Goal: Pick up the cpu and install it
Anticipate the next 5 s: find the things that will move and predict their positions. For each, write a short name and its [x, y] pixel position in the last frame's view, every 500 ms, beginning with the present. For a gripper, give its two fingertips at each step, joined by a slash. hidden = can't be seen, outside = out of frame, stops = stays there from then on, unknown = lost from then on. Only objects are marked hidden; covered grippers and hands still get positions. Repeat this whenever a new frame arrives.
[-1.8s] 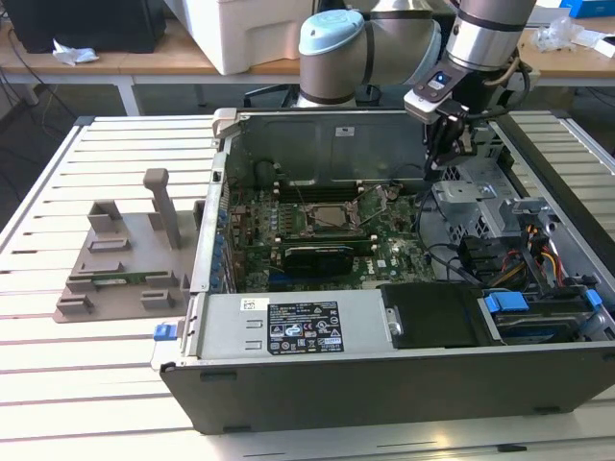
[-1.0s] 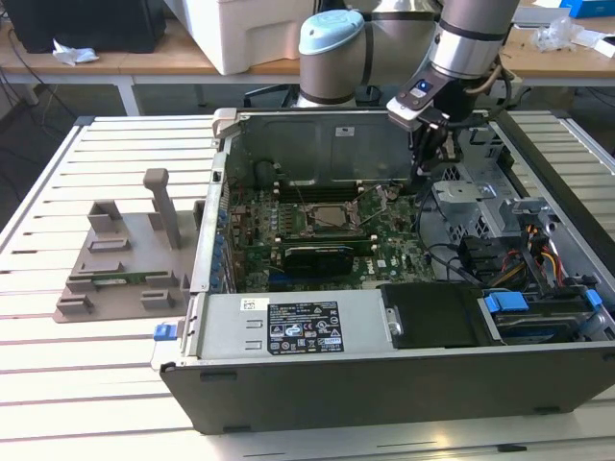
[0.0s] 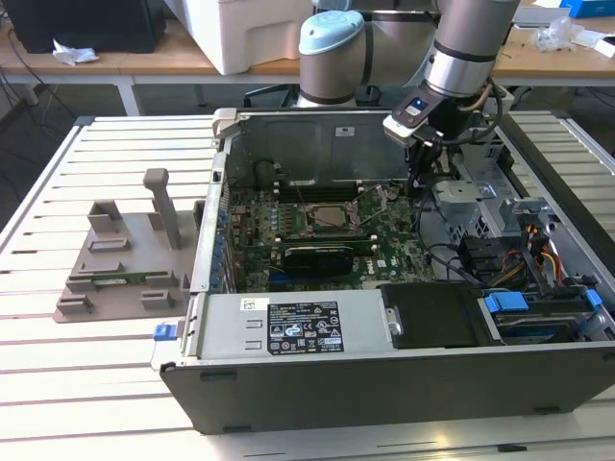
metal CPU socket cover: [370, 205] [370, 205] [370, 205] [370, 205] [370, 205] [370, 205] [370, 204] [369, 204] [365, 203] [360, 203] [357, 202]
gripper: [412, 194]/[412, 194] [411, 196]/[411, 196] [411, 198]/[411, 197] [411, 198]/[411, 198] [411, 198]/[410, 198] [399, 198]/[399, 198] [391, 199]/[391, 198] [386, 199]/[386, 198] [382, 199]/[382, 199] stops

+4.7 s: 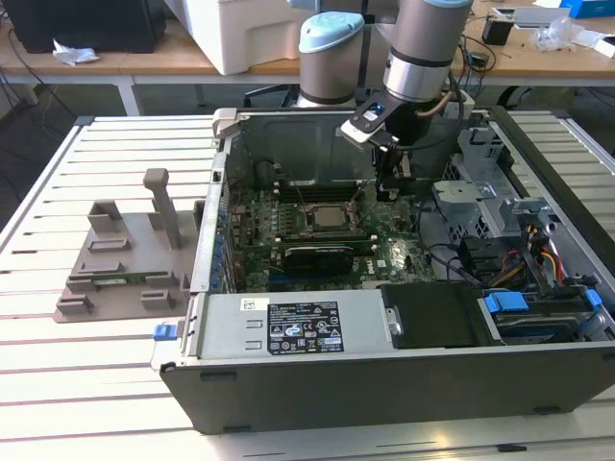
metal CPU socket cover: [358, 203] [357, 202] [355, 202] [354, 202] [348, 206] [342, 209] [336, 213] [331, 217] stops
gripper: [379, 198]/[379, 198] [379, 196]/[379, 196] [374, 196]/[374, 196] [370, 196]/[370, 196] [367, 196]/[367, 196] [365, 196]/[365, 196] [362, 196]/[362, 196] [360, 196]/[359, 196] stops

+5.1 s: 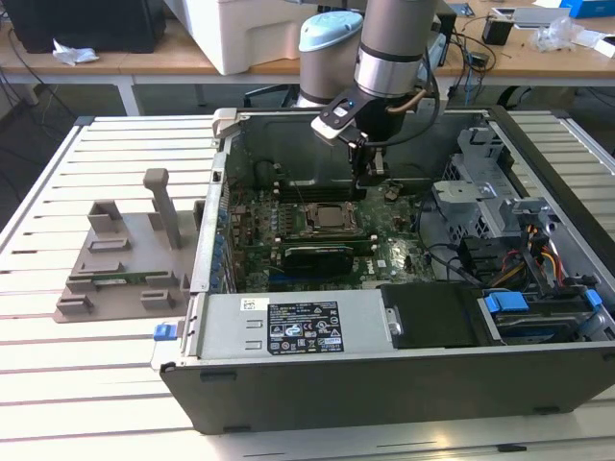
gripper: [356, 197]/[356, 196] [356, 197]/[355, 196] [354, 197]/[354, 196] [353, 197]/[353, 197] [351, 197]/[351, 197] [349, 197]/[349, 197] [349, 200]/[349, 199] [335, 206]/[335, 206] [321, 212]/[321, 212] [316, 215]/[316, 214] [316, 215]/[316, 215]

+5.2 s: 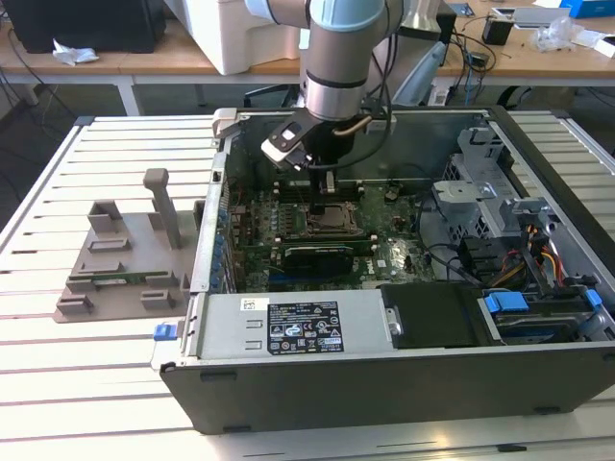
gripper: [316, 212]/[316, 212] [316, 204]/[316, 204] [317, 200]/[317, 200] [317, 192]/[317, 192] [317, 188]/[317, 188] [318, 182]/[318, 182] stops

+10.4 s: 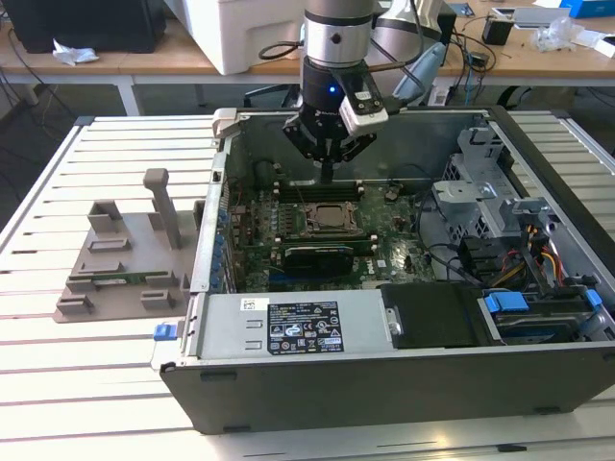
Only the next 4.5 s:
gripper: [326, 180]/[326, 180] [326, 180]/[326, 180] [327, 180]/[327, 180] [327, 180]/[327, 180] [324, 180]/[324, 180] [324, 176]/[323, 176] [318, 177]/[318, 177] [303, 177]/[303, 177] [284, 176]/[283, 176] [282, 176]/[282, 176]

